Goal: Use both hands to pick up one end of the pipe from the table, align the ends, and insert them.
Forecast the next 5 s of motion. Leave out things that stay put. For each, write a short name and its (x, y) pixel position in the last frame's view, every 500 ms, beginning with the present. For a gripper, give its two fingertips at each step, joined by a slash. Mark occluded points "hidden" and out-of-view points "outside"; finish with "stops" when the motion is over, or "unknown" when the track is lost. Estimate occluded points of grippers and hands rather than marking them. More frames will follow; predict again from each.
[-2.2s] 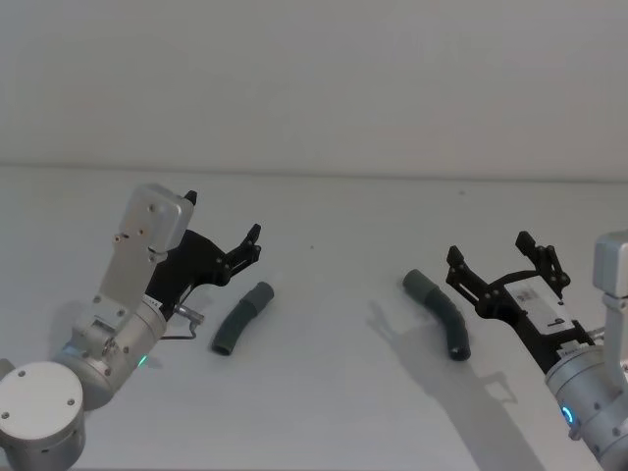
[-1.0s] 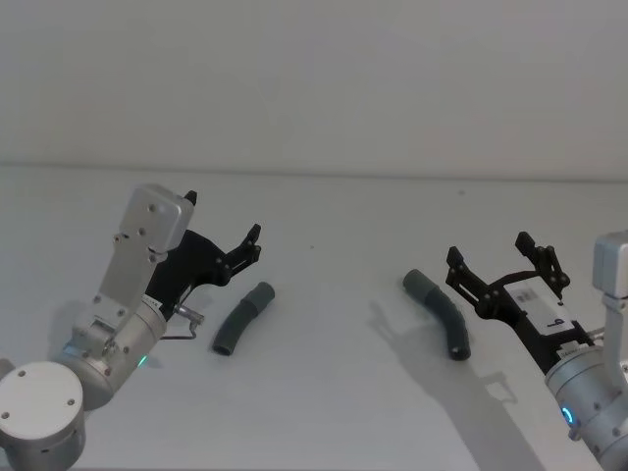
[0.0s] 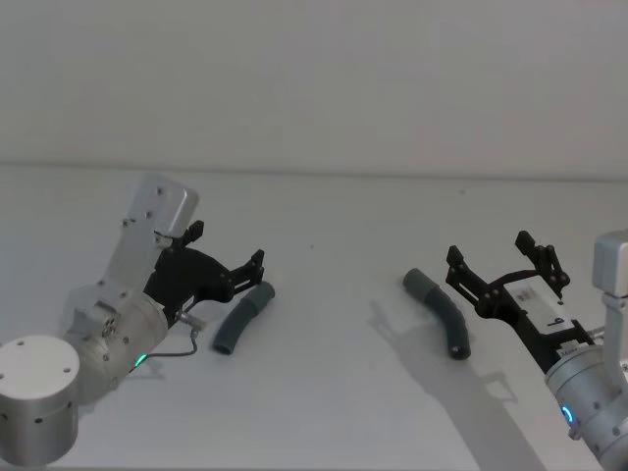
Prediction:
robot's left gripper: (198, 238)/(255, 268) (194, 266)/(248, 294) (197, 272)/(248, 300) (204, 274)/(253, 302) (208, 281)/(256, 309) (215, 285)/(262, 313) (217, 294)/(264, 321) (221, 299)/(261, 322) (224, 302)/(259, 322) (227, 304)/(257, 322) (229, 306)/(255, 321)
robot's right gripper: (443, 262)/(508, 246) (443, 262)/(508, 246) (443, 262)/(508, 246) (443, 262)/(508, 246) (443, 262)/(508, 246) (443, 262)/(508, 246) (443, 262)/(508, 246) (443, 262)/(508, 246) (443, 262)/(508, 246) (438, 256)/(502, 238) (431, 260)/(491, 237)

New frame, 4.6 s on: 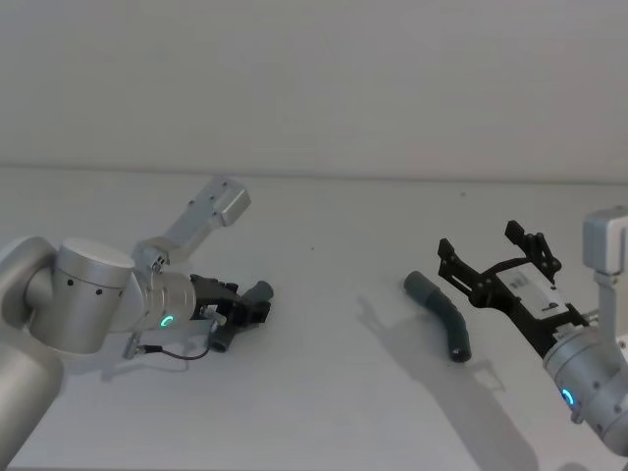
robot's right gripper: (436, 254)/(499, 235) (433, 264)/(491, 240) (436, 285)/(490, 256) (434, 298)/(484, 267) (429, 312)/(477, 281) (422, 322)/(469, 291) (415, 330)/(462, 300) (409, 335)/(456, 307) (408, 339)/(455, 312) (409, 341)/(456, 316) (412, 341)/(454, 319)

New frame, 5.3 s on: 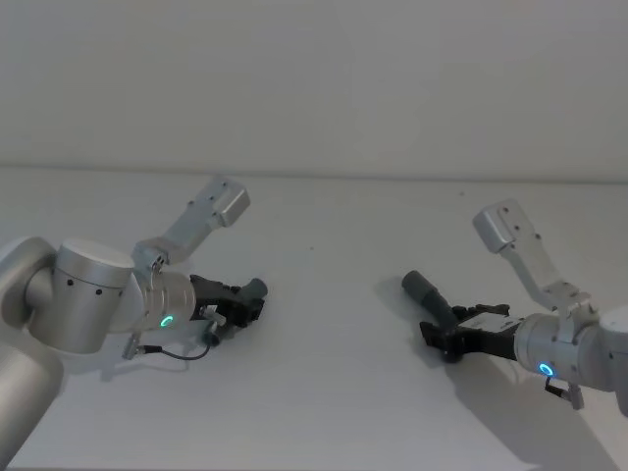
gray pipe with white connector: (239, 309) (239, 309) (239, 288) (239, 267) (239, 249) (240, 247) (242, 256) (247, 265) (253, 267) (258, 271) (263, 277)
gray corrugated pipe: (438, 312) (433, 318) (424, 299) (416, 279) (407, 266) (398, 276) (394, 282) (389, 278) (384, 276) stops
robot's left gripper: (232, 309)/(249, 319) (232, 309)/(250, 319) (233, 305)/(250, 316) (232, 269)/(248, 283) (237, 243)/(252, 259) (243, 241)/(254, 260) (245, 250)/(254, 270) (255, 261)/(263, 283) (261, 267)/(267, 289) (266, 270)/(272, 293) (273, 277)/(279, 300)
robot's right gripper: (418, 338)/(448, 323) (427, 335)/(441, 327) (425, 328)/(439, 320) (417, 294)/(431, 285) (403, 283)/(415, 271) (395, 294)/(405, 279) (393, 300)/(402, 285) (387, 297)/(396, 281) (383, 300)/(391, 284) stops

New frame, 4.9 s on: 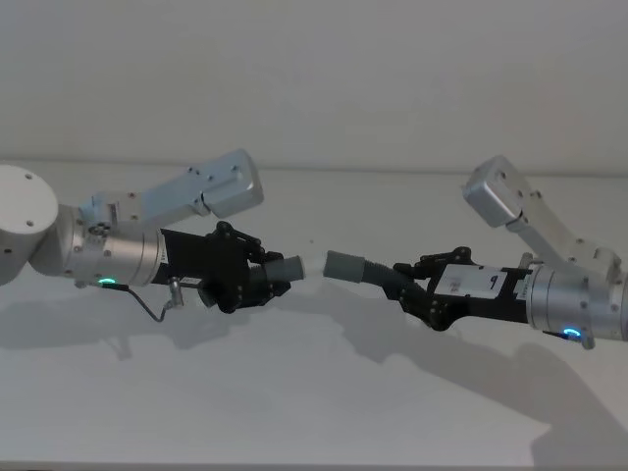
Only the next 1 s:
gray pipe with white connector: (262, 275) (269, 284) (272, 288)
robot's left gripper: (272, 275)/(277, 298) (279, 284)/(284, 307) (283, 287)/(287, 309)

